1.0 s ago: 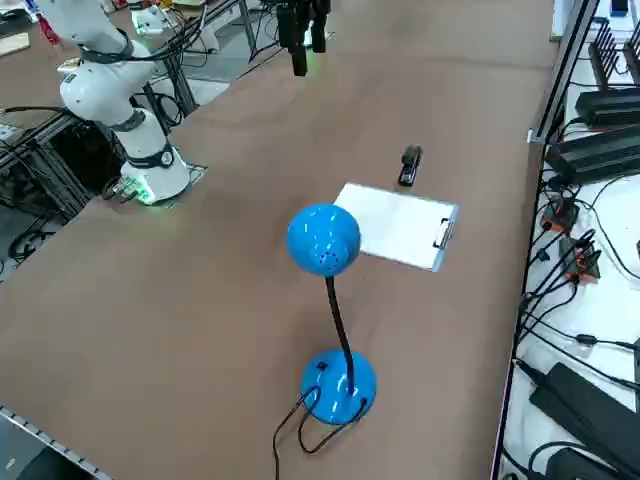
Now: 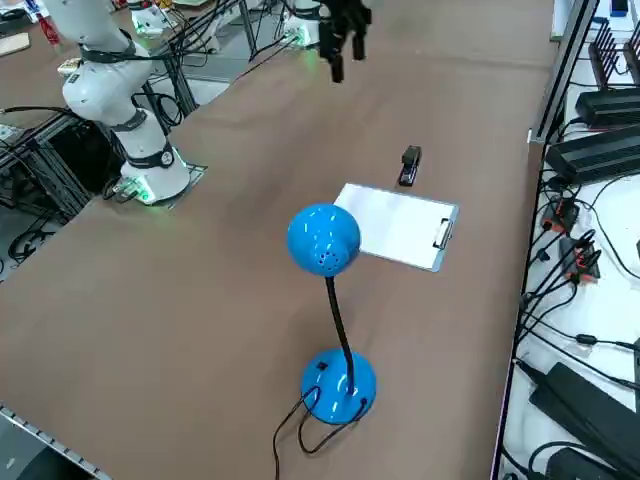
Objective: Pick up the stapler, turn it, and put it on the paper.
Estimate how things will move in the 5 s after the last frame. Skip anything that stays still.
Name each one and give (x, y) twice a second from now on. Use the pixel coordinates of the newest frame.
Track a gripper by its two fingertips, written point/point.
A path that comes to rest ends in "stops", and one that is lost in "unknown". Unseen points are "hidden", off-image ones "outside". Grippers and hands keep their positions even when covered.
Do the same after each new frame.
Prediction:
black stapler: (410, 166) (410, 166) (410, 166) (410, 166) (410, 166) (410, 166) (410, 166) (413, 164) (408, 159) (394, 150) (385, 159)
gripper: (338, 82)/(360, 60) (362, 106)/(390, 91) (383, 119)/(414, 112) (396, 137)/(428, 138) (399, 149)/(431, 153) (399, 153)/(431, 157) (399, 161)/(425, 164) (406, 164)/(419, 166) (408, 148)/(423, 148) (397, 135)/(411, 132) (374, 158)/(384, 152)

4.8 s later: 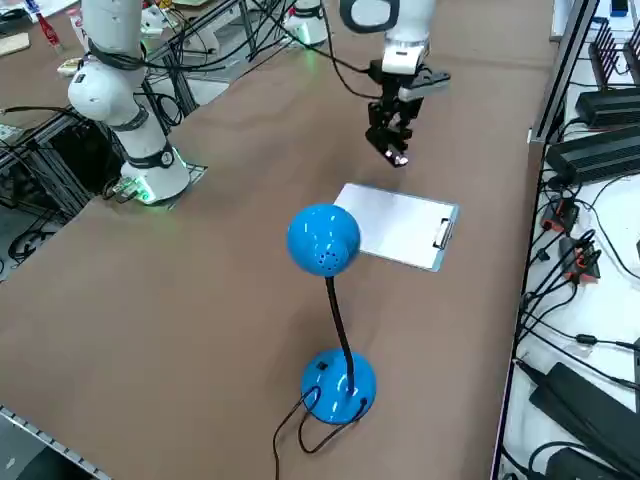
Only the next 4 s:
black stapler: (388, 146) (382, 173) (379, 191) (380, 202) (381, 210) stops
gripper: (384, 147)/(396, 143) (374, 172)/(382, 163) (374, 208)/(379, 197) (381, 213)/(385, 202) (383, 217)/(387, 207) (382, 218)/(389, 198) (379, 196)/(388, 172) (358, 135)/(370, 111) (329, 90)/(344, 67)

